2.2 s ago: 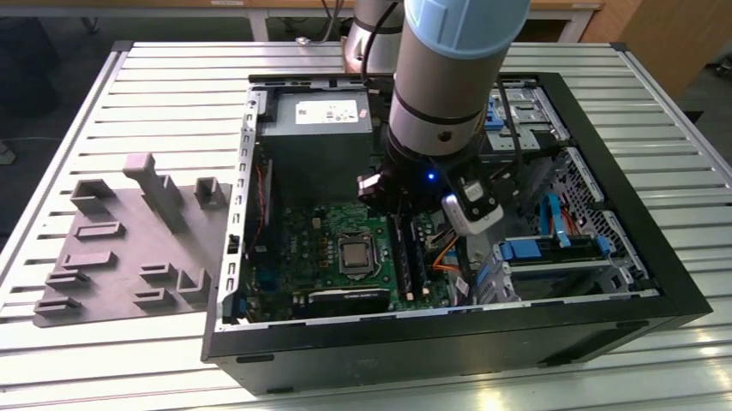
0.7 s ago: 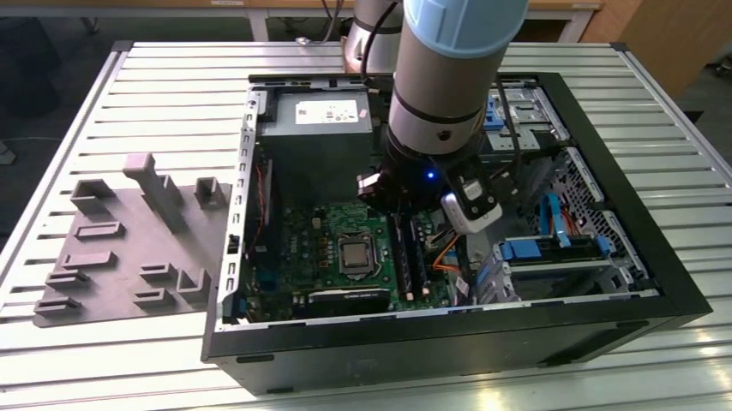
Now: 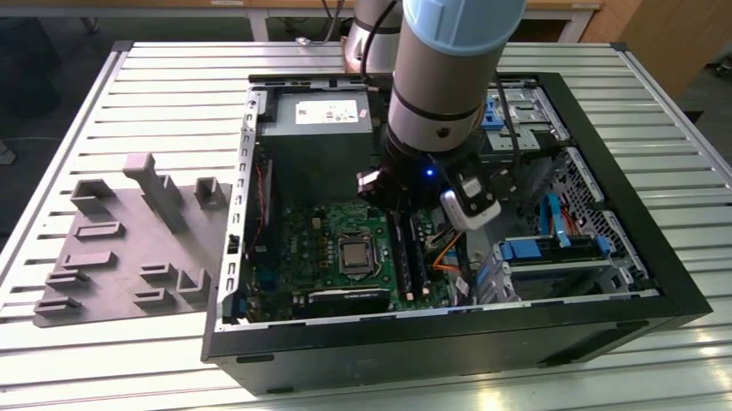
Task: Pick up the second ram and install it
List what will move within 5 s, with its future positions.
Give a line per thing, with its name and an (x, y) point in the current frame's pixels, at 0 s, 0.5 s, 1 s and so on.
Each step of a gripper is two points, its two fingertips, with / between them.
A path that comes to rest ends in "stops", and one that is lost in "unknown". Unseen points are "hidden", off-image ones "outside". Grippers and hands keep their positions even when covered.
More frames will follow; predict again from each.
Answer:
gripper: (404, 222)/(403, 222) (403, 220)/(403, 220) (403, 218)/(403, 218) (403, 217)/(402, 217) (403, 216)/(402, 216) (402, 215)/(402, 215) (402, 213)/(402, 213) stops

